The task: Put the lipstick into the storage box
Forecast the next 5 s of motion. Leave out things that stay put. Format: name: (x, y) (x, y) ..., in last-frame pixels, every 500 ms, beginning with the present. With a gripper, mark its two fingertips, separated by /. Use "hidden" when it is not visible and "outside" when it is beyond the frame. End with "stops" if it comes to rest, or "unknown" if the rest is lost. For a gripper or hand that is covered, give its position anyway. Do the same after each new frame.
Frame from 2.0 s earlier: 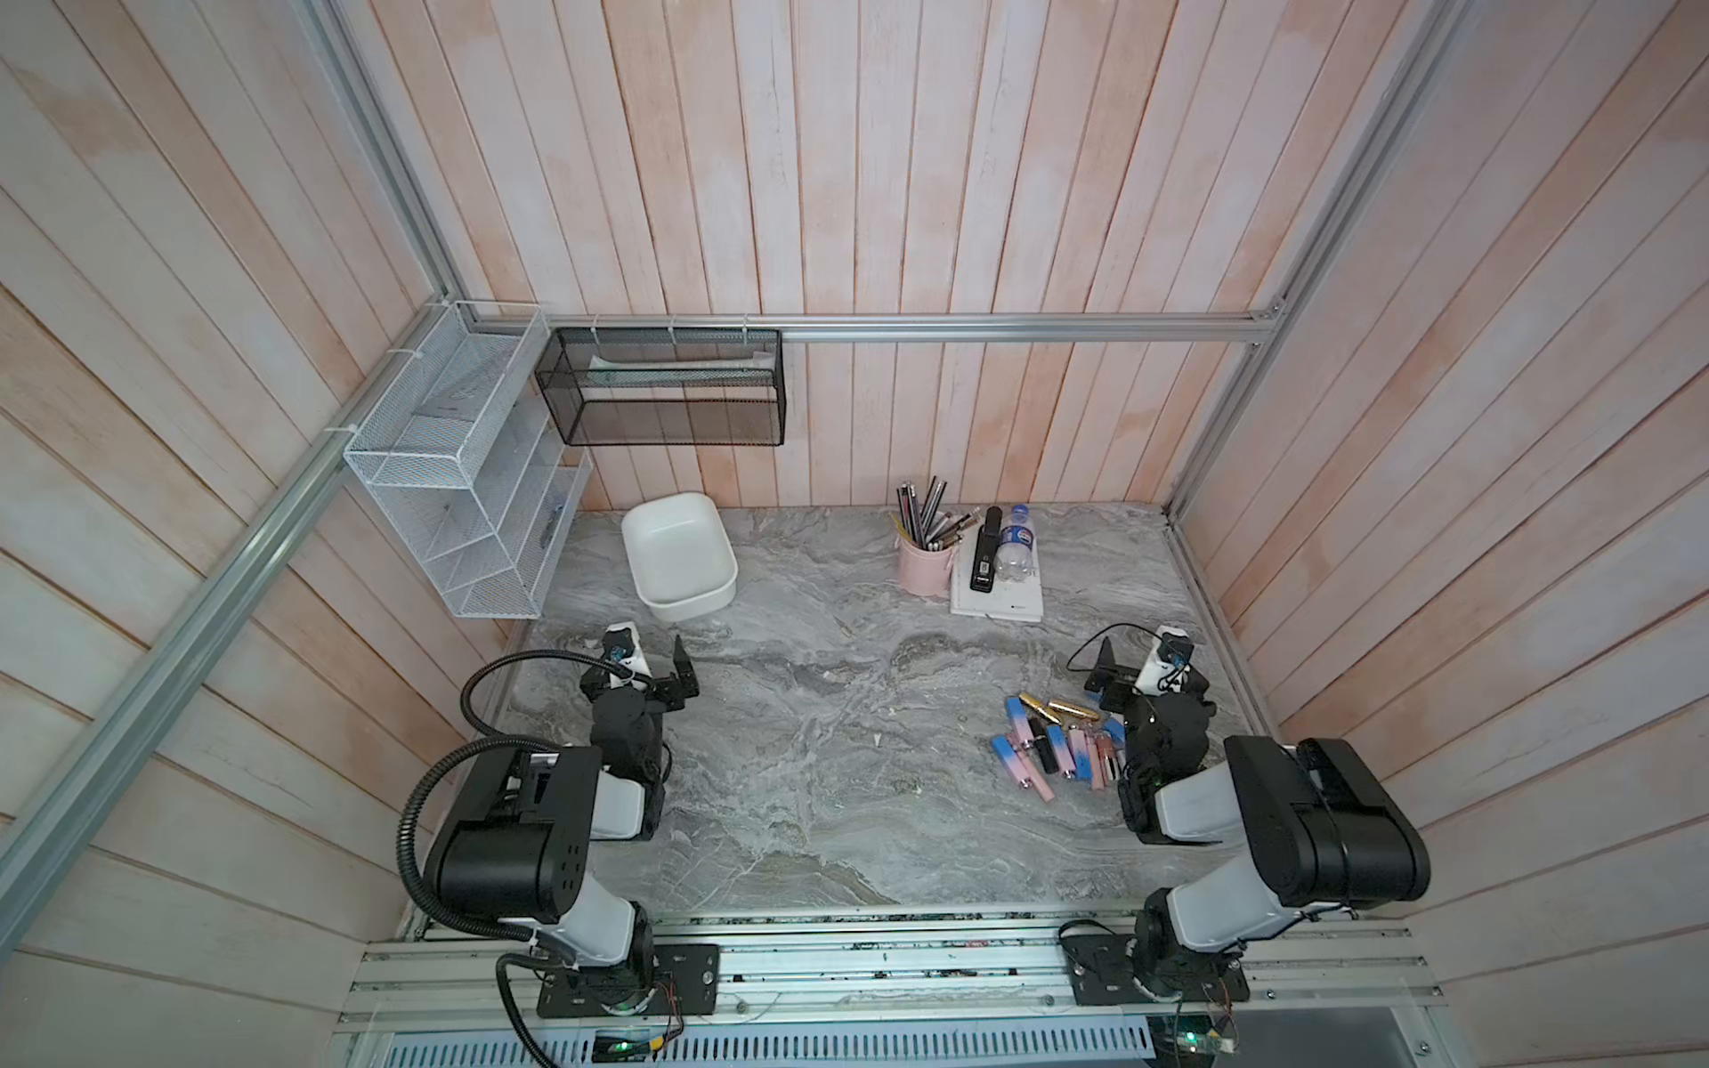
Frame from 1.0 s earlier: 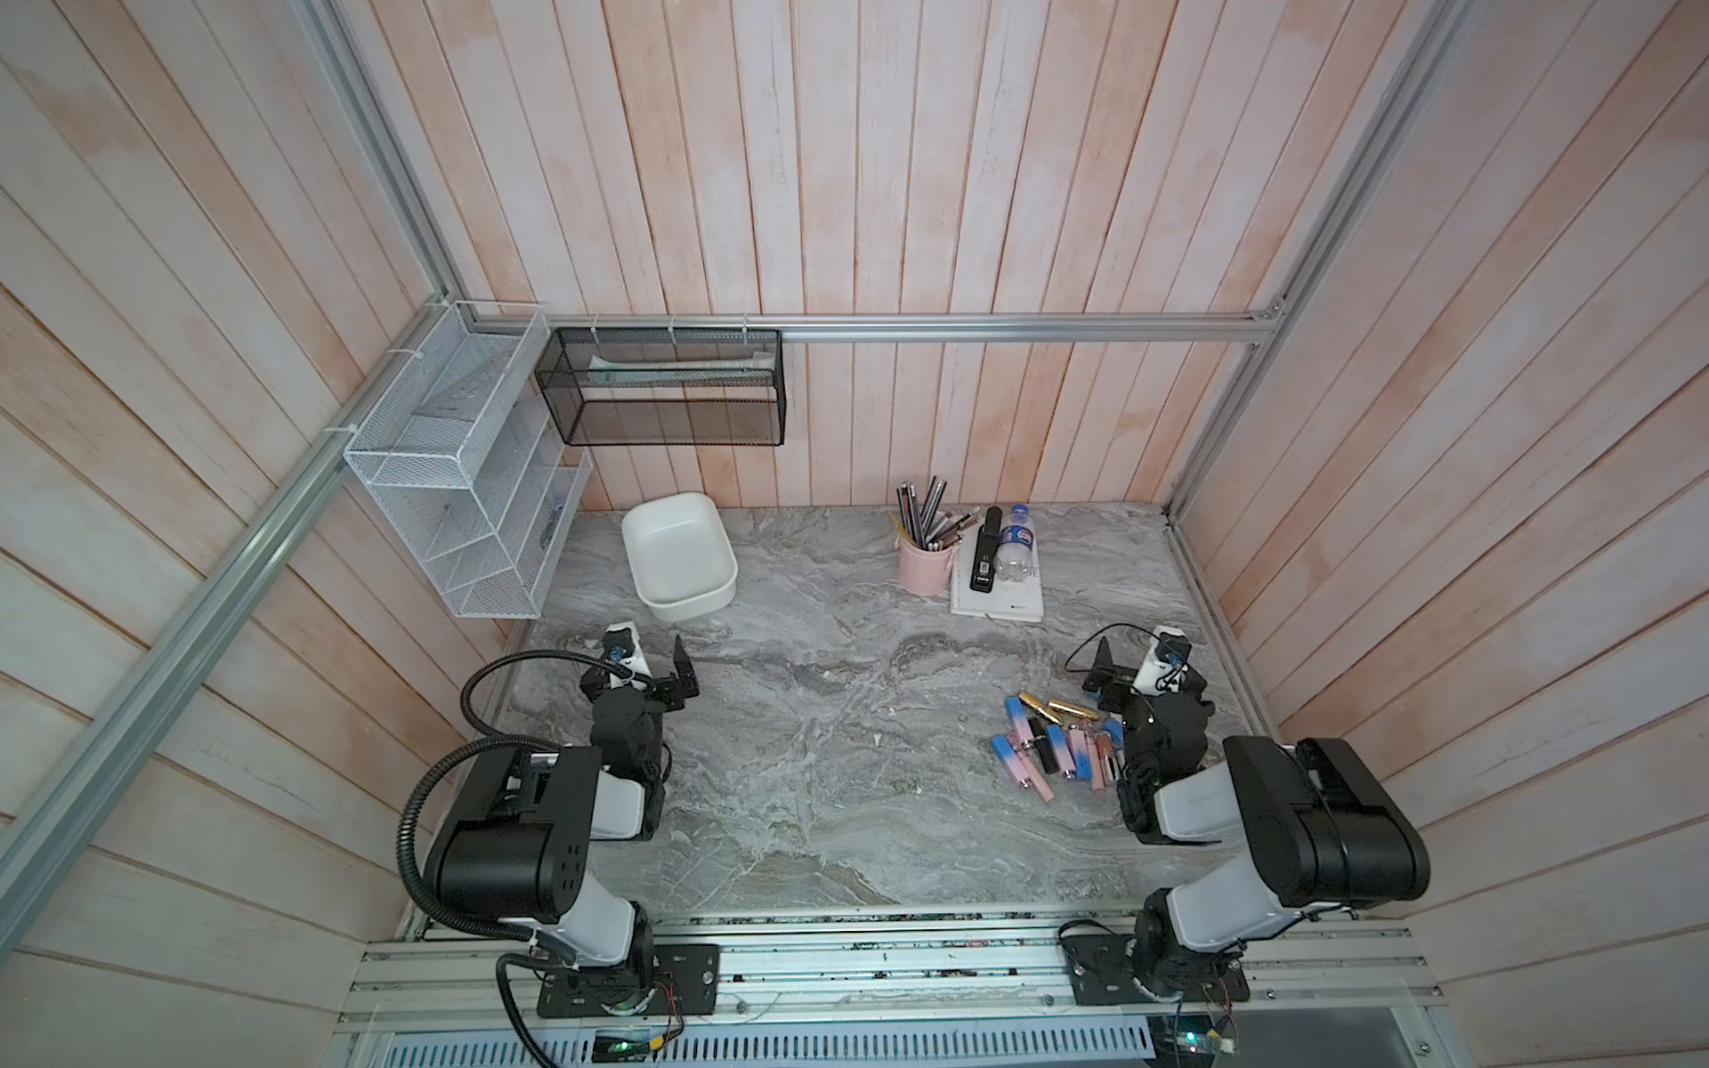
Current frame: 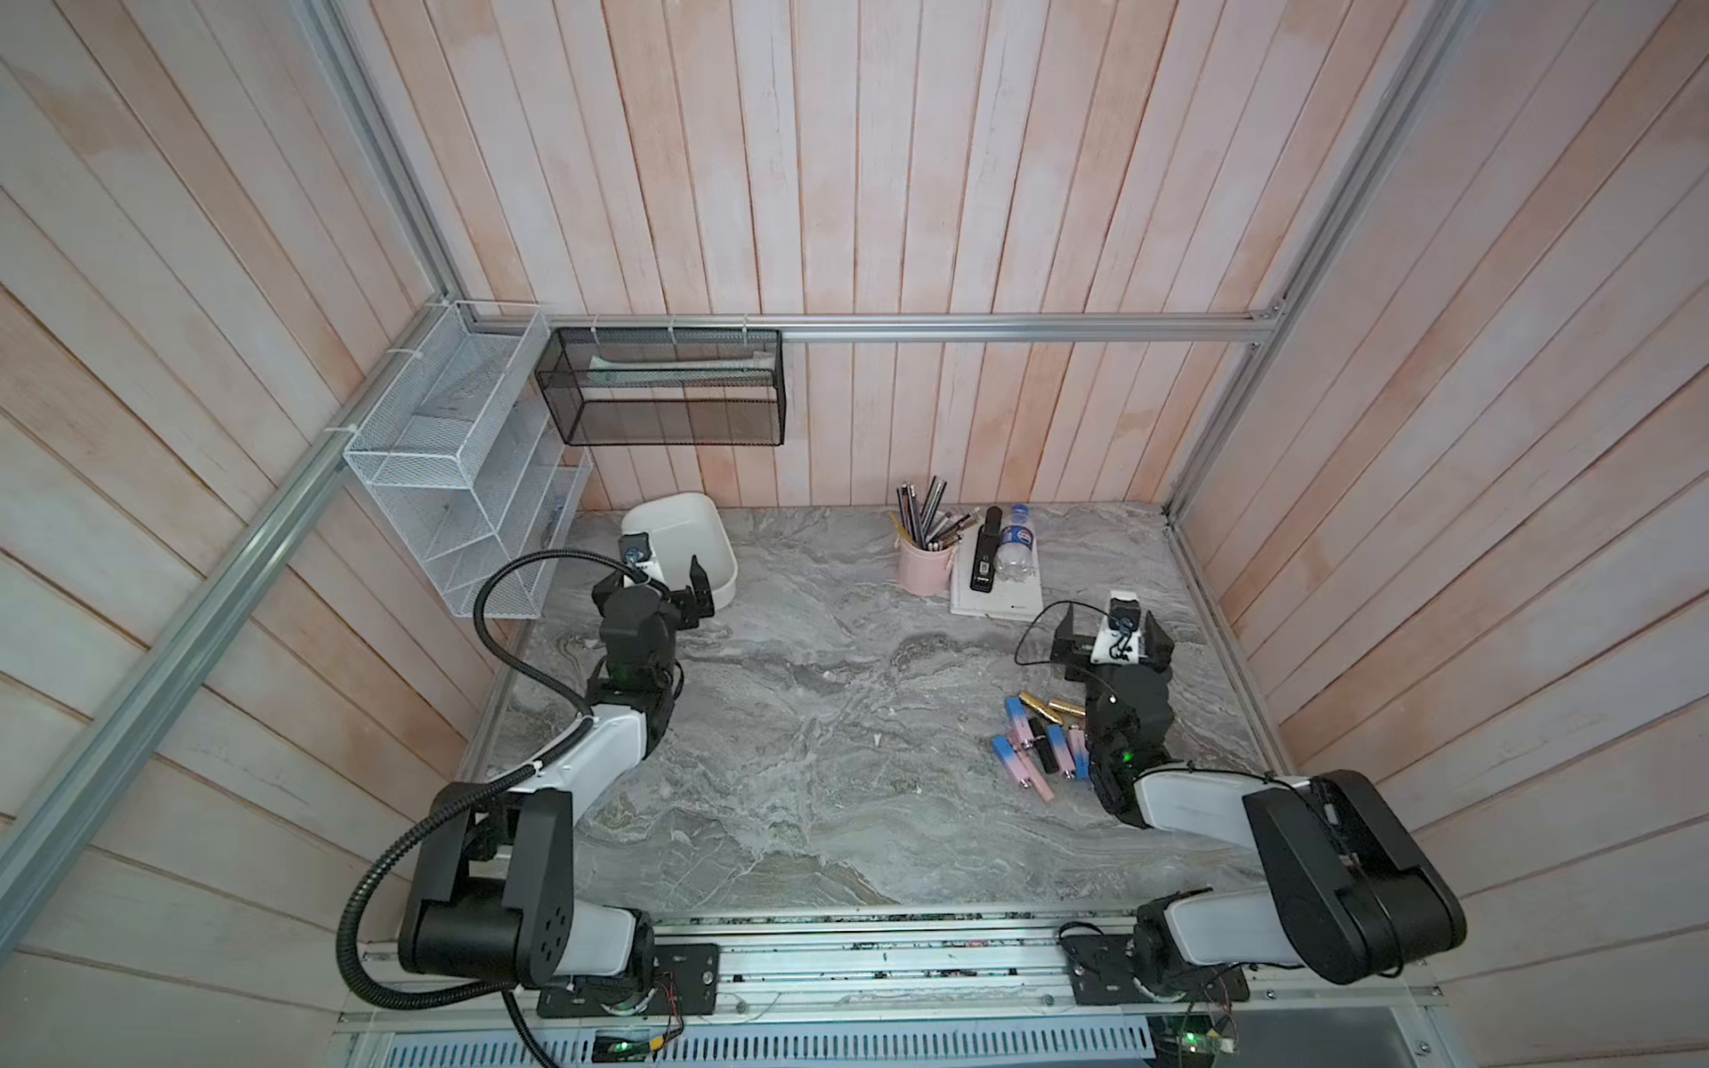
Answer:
white storage box: (678, 555) (678, 555) (678, 555) (686, 557) (724, 579) (810, 633) (850, 659) stops
blue and pink lipstick: (1017, 721) (1017, 721) (1017, 721) (1017, 721) (1017, 721) (1017, 721) (1017, 721) (1017, 721) (1015, 726) (1008, 718) (949, 646)
robot's left gripper: (624, 569)/(693, 560) (641, 579)/(691, 562) (637, 597)/(681, 574) (652, 602)/(672, 591) (675, 616)/(679, 613) (759, 665)/(764, 663) (792, 711)/(817, 702) (789, 679)/(833, 664) (758, 653)/(803, 638) (750, 645)/(794, 631) (727, 634)/(769, 619)
robot's right gripper: (1072, 606)/(1143, 613) (1048, 561)/(1095, 560) (1025, 593)/(1065, 592) (1022, 592)/(1062, 591) (1008, 593)/(1047, 591) (1011, 646)/(1045, 646) (1006, 691)/(1032, 692) (1010, 703)/(1028, 705) (1009, 715)/(1020, 716) (1001, 702)/(1012, 703) (934, 631)/(945, 631)

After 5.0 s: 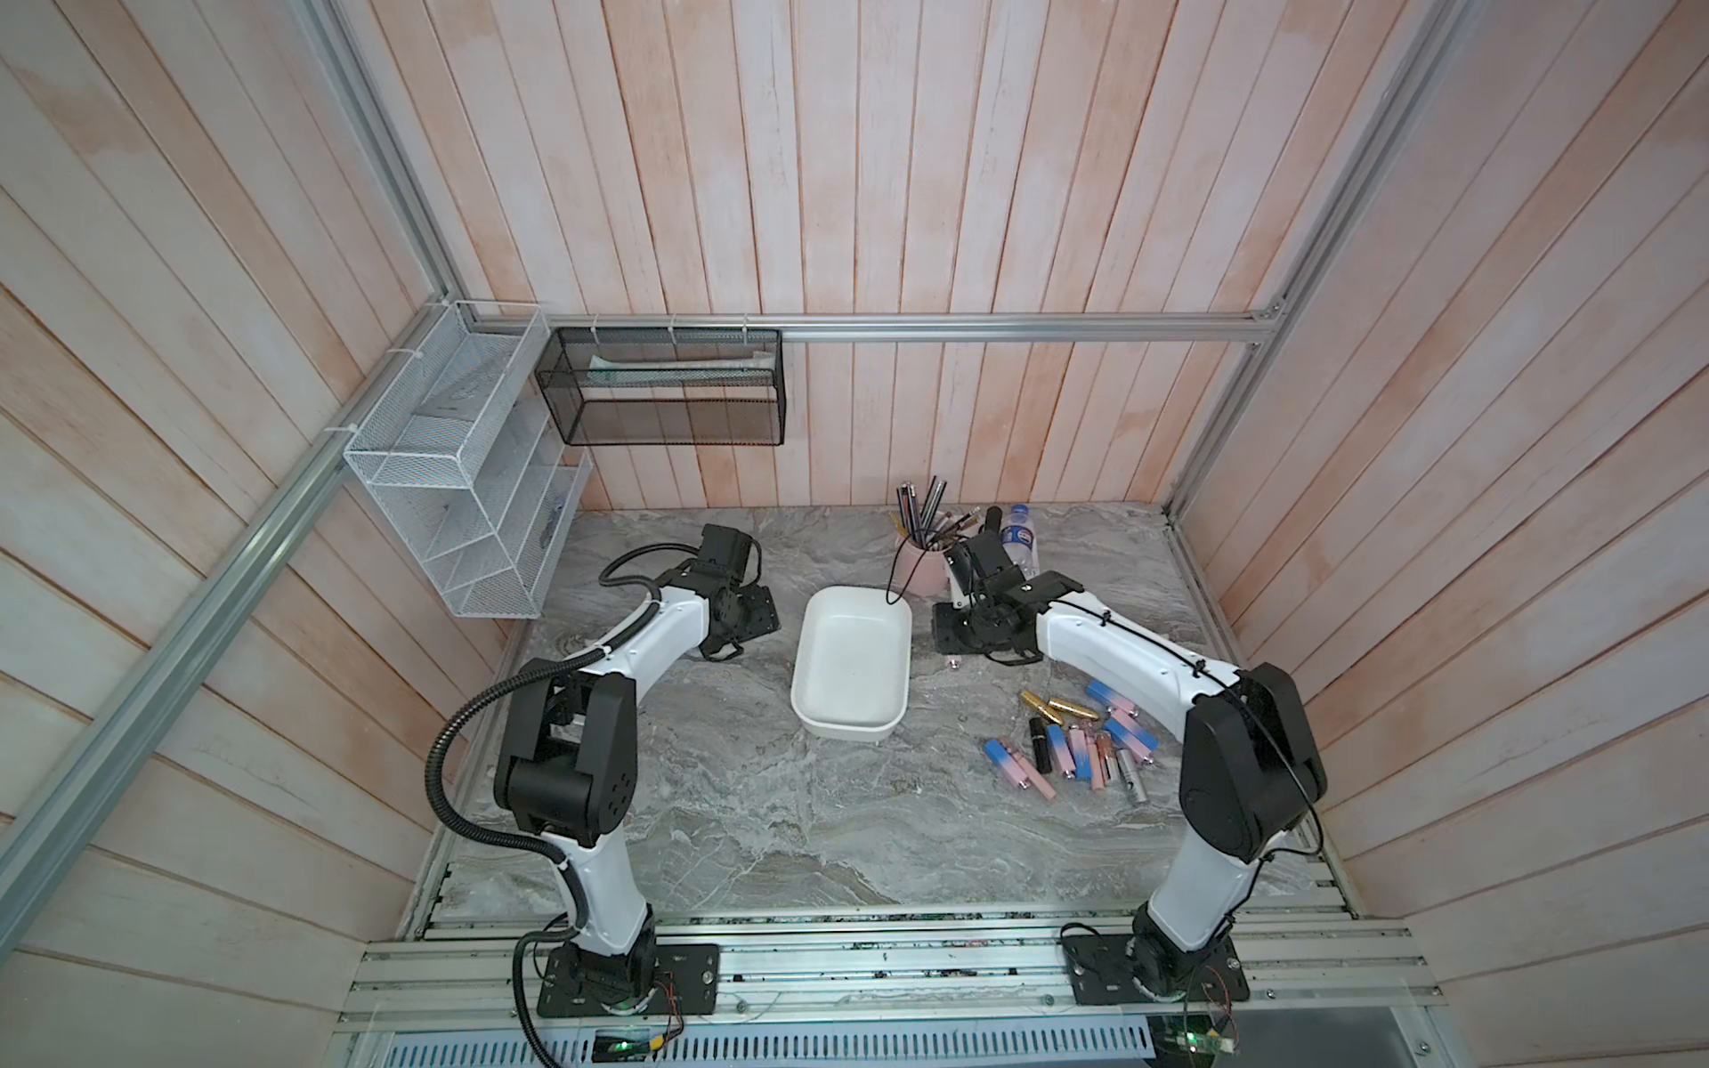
blue and pink lipstick: (953, 646) (890, 642) (879, 670) (879, 670) (879, 670) (879, 670) (879, 670) hidden (879, 670) stops
robot's left gripper: (728, 635)/(770, 619) (723, 641)/(765, 626) (708, 648)/(750, 632) (730, 625)/(776, 614) (780, 616)/(826, 612) (902, 608)/(950, 616) (964, 649)/(1009, 655) (984, 718)/(1024, 727) (979, 758)/(1019, 763) (975, 760)/(1014, 765) (968, 750)/(1007, 755)
robot's right gripper: (939, 636)/(950, 635) (871, 635)/(881, 633) (840, 661)/(879, 651) (859, 570)/(906, 558) (982, 545)/(1033, 550) (1073, 576)/(1128, 591) (1124, 622)/(1182, 644) (1126, 645)/(1181, 667) (1131, 648)/(1188, 668) (1135, 651)/(1192, 671) (1129, 666)/(1184, 687)

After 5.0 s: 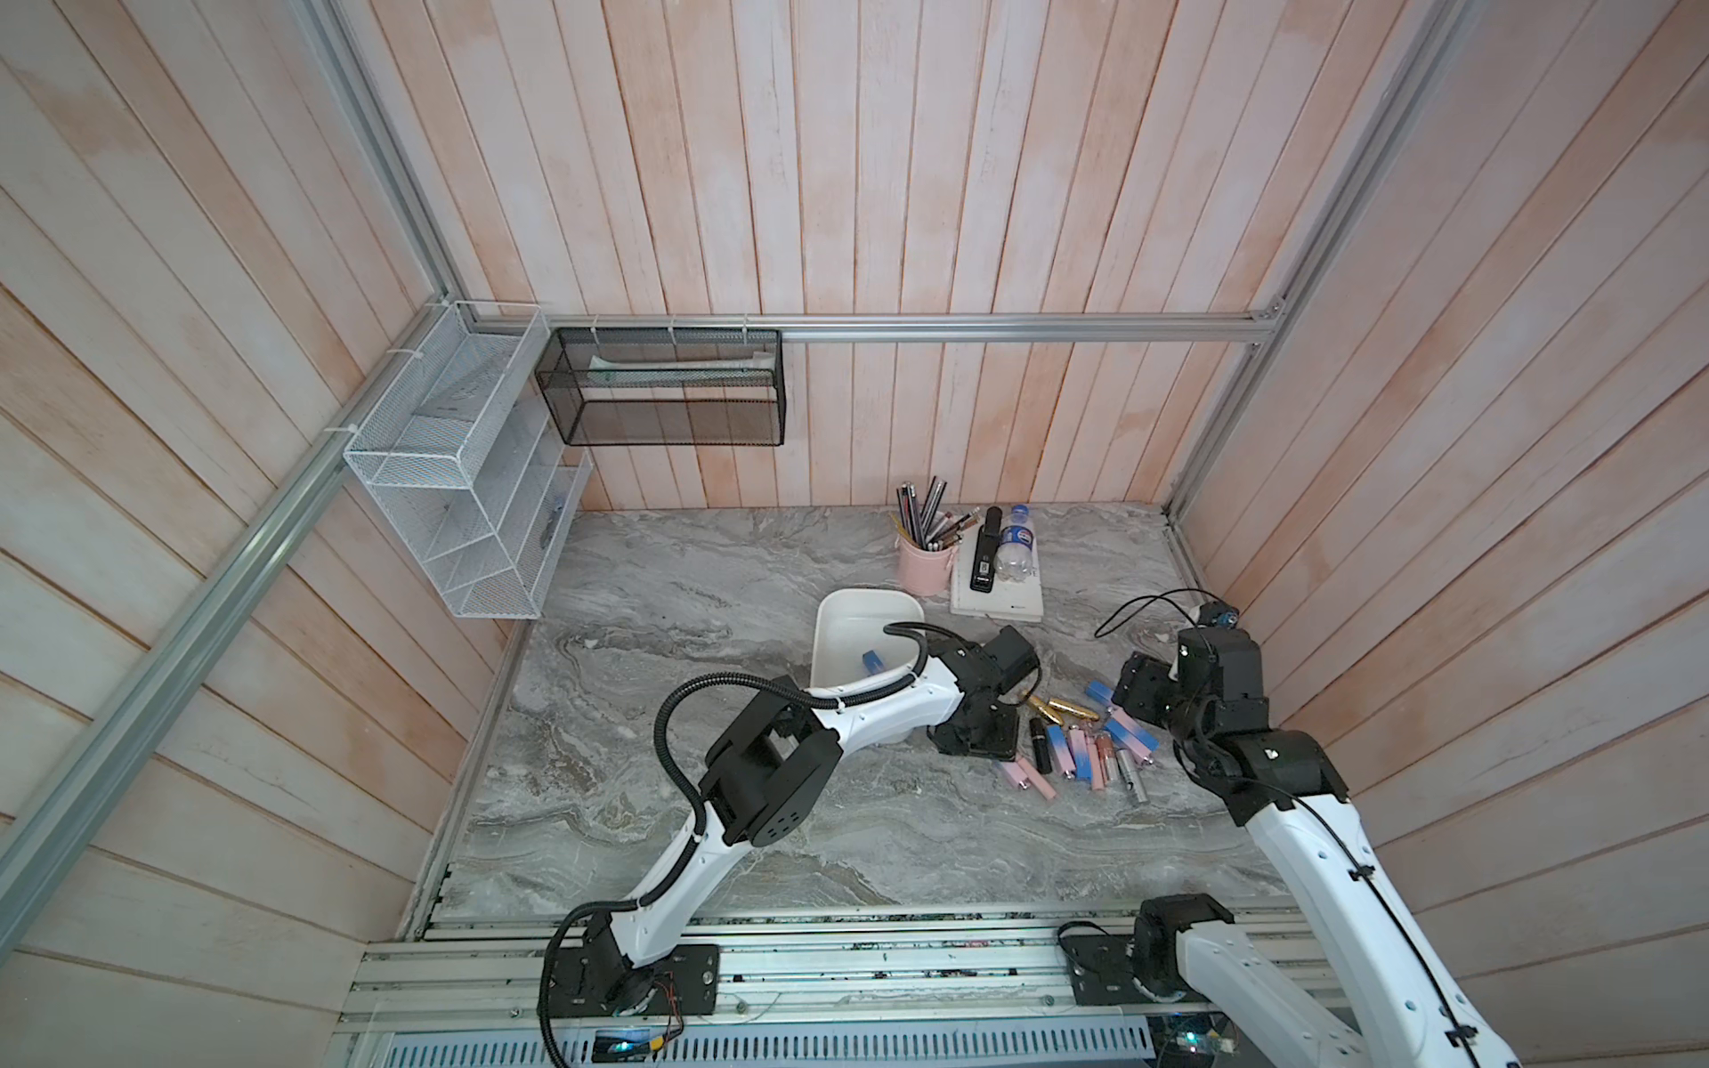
blue and pink lipstick: (1004, 761) (1001, 761) (996, 764) (1000, 784) (1001, 788) (1001, 788) hidden hidden hidden hidden (857, 686)
robot's left gripper: (968, 750)/(1008, 754) (974, 741)/(1005, 746) (950, 740)/(982, 745) (969, 751)/(1009, 768) (969, 749)/(1006, 775) (984, 760)/(1016, 793) (980, 770)/(1006, 799) (988, 776)/(998, 787) (989, 730)/(1000, 741) (881, 645)/(893, 649) (856, 689)/(869, 691)
robot's right gripper: (1128, 666)/(1184, 687) (1121, 675)/(1175, 695) (1120, 678)/(1174, 700) (1112, 680)/(1166, 699) (1123, 664)/(1178, 686) (1120, 667)/(1175, 690) (1125, 675)/(1179, 699) (1124, 678)/(1178, 702) (1125, 676)/(1178, 700) (1087, 689)/(1134, 708) (1019, 727)/(1062, 732)

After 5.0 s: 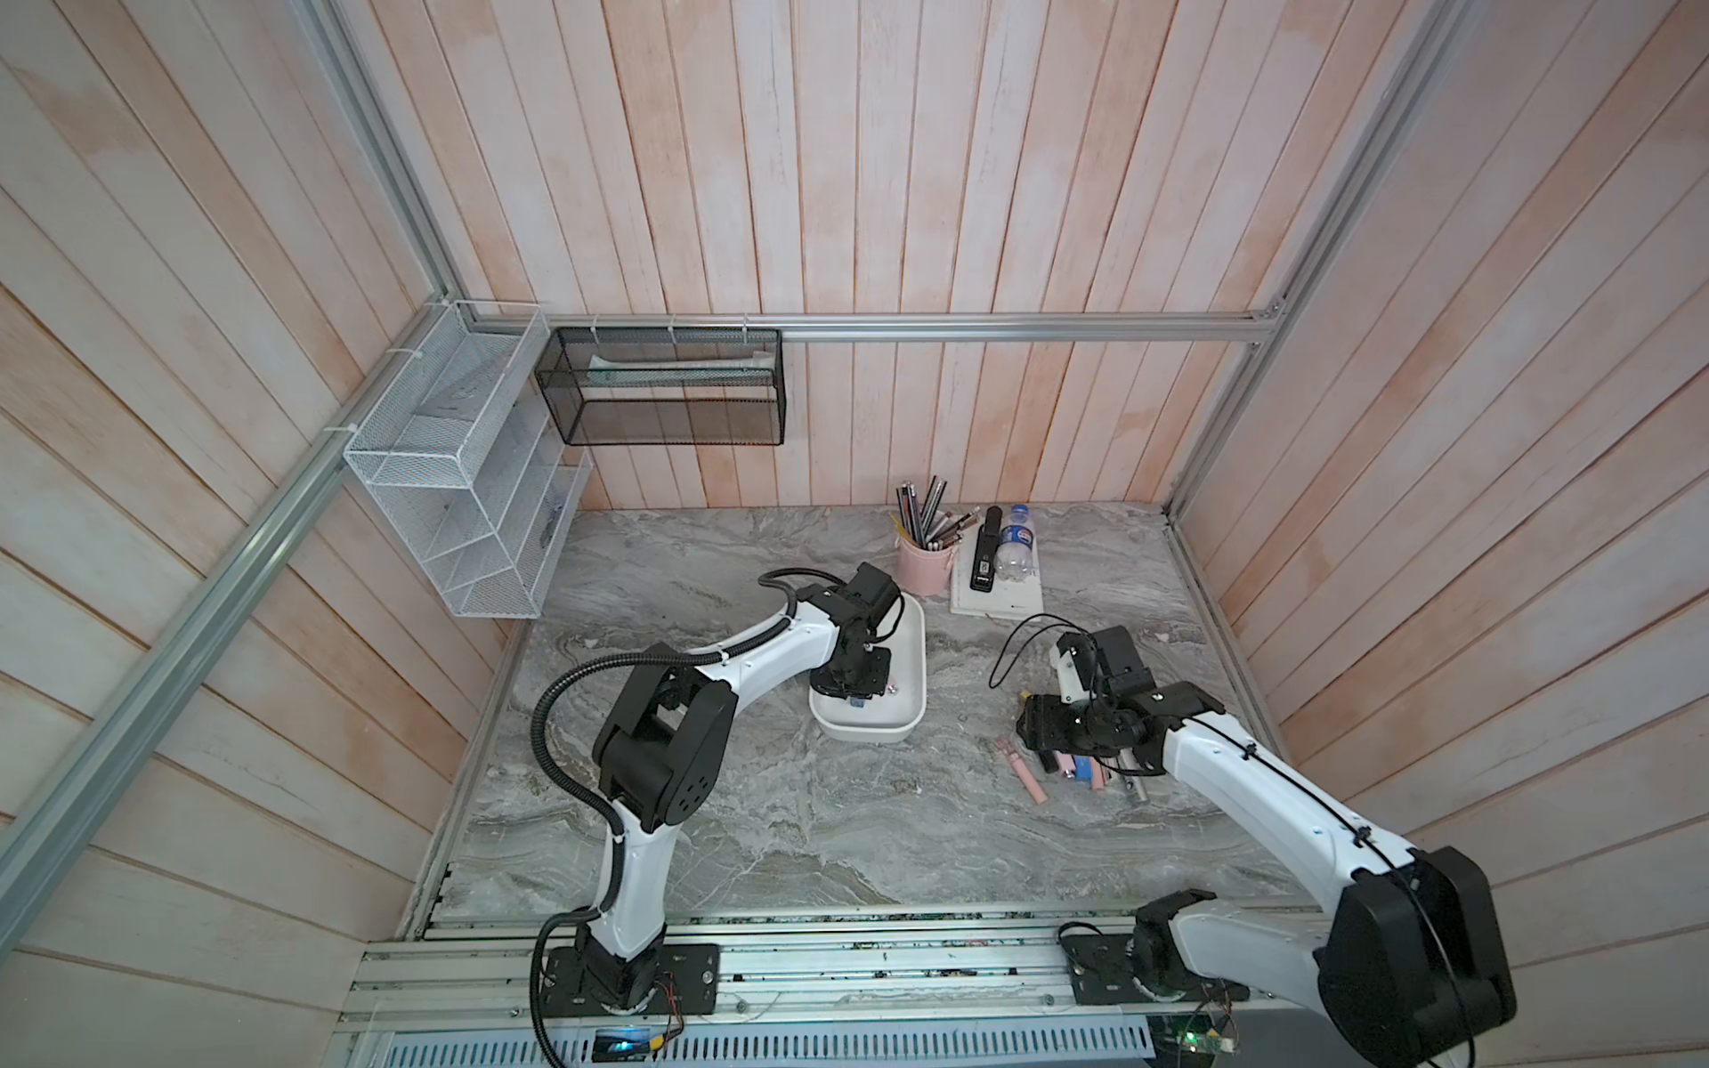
pink lip gloss tube: (1028, 774) (1030, 774) (1028, 776) (1019, 780) (1007, 764) (959, 673) (873, 670) stops
robot's left gripper: (856, 690)/(869, 691) (841, 674)/(894, 679) (811, 642)/(867, 640) (795, 646)/(851, 642) (761, 639)/(815, 629) (745, 639)/(800, 630) (722, 662)/(779, 651) (716, 660)/(774, 648) (729, 679)/(784, 667) (826, 665)/(877, 665) (846, 662)/(894, 663)
robot's right gripper: (1019, 727)/(1061, 732) (1008, 747)/(1038, 747) (1004, 759)/(1028, 759) (1004, 759)/(1019, 758) (995, 742)/(1005, 741) (946, 651)/(955, 650) (856, 646)/(865, 644) (849, 652)/(868, 645) (970, 682)/(992, 680) (1028, 734)/(1051, 736) (1029, 737)/(1049, 738)

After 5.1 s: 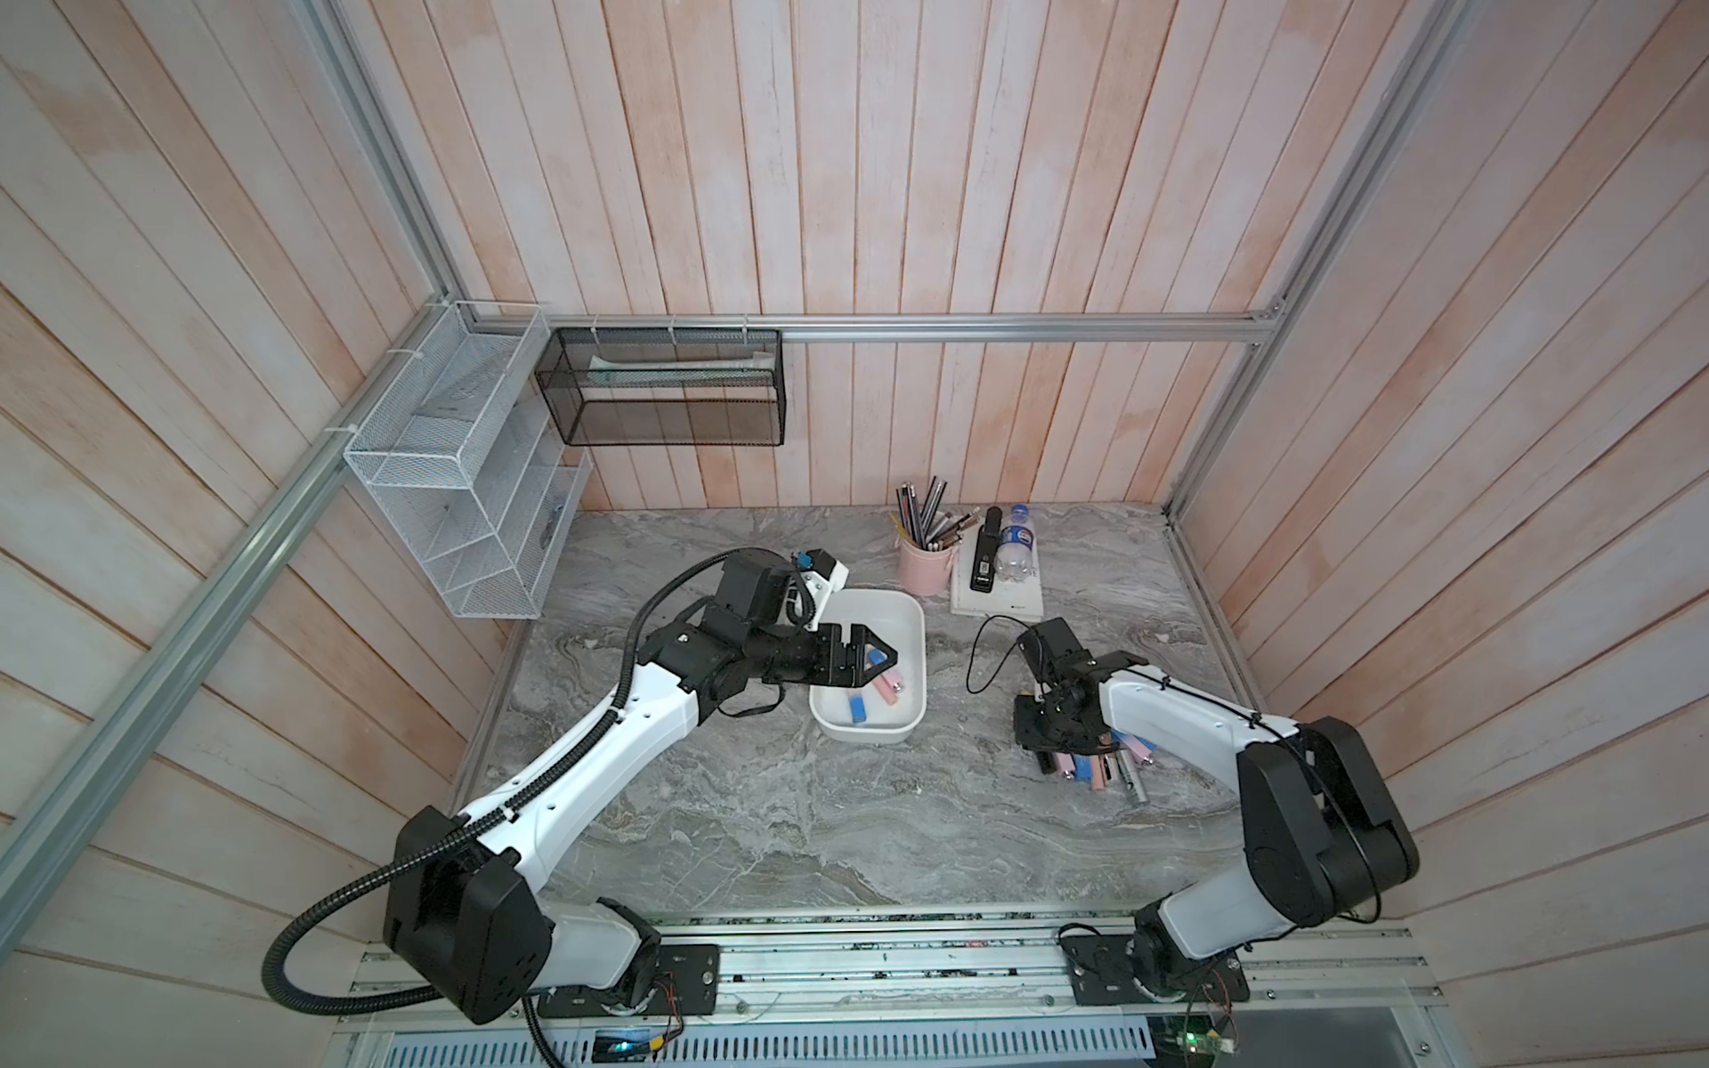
black lipstick: (1041, 745) (1035, 747) (1009, 721) (932, 643) (876, 662) (867, 684) stops
robot's left gripper: (848, 657)/(895, 658) (847, 655)/(896, 656) (836, 656)/(892, 660) (816, 651)/(873, 658) (790, 651)/(848, 657) stops
robot's right gripper: (1027, 738)/(1046, 740) (1025, 746)/(1038, 747) (1002, 718)/(1014, 719) (919, 640)/(932, 640) (865, 664)/(877, 662) (858, 663)/(881, 658) (936, 636)/(963, 633) (1026, 688)/(1054, 689) (1022, 685)/(1049, 686) (1022, 692)/(1047, 692) (1019, 702)/(1036, 702)

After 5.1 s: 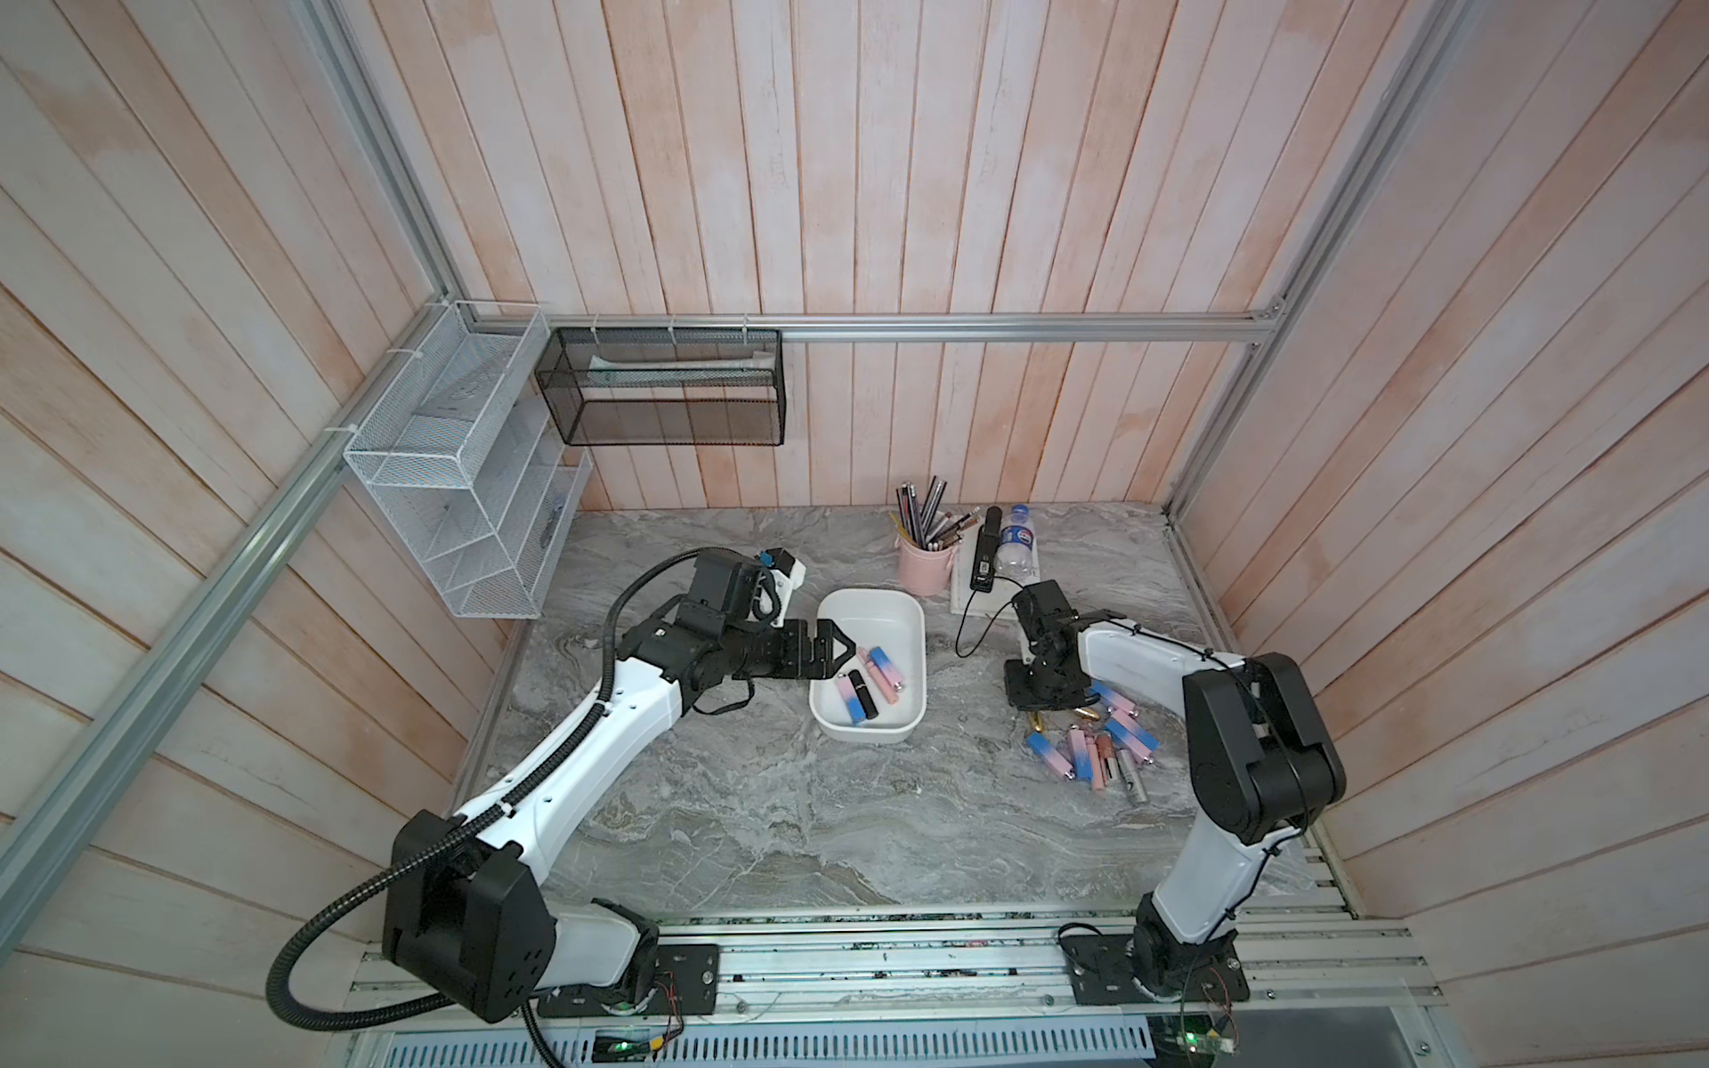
gold lipstick: (1036, 705) (1024, 676) (942, 645) (870, 644) (859, 659) (857, 665) hidden hidden hidden hidden hidden
robot's left gripper: (797, 651)/(853, 650) (797, 643)/(854, 643) (785, 639)/(844, 641) (769, 631)/(828, 633) (767, 630)/(826, 633) (831, 662)/(881, 674) (904, 693)/(951, 719) (903, 691)/(951, 717) (897, 687)/(947, 714) (889, 686)/(940, 711) (844, 709)/(897, 730)
robot's right gripper: (1020, 702)/(1034, 701) (1015, 669)/(1026, 669) (934, 592)/(945, 591) (848, 643)/(859, 640) (846, 642)/(867, 637) (1006, 646)/(1030, 647) (1048, 704)/(1072, 705) (1059, 702)/(1083, 703) (1059, 706)/(1072, 706) (1038, 661)/(1049, 661) (924, 614)/(935, 612)

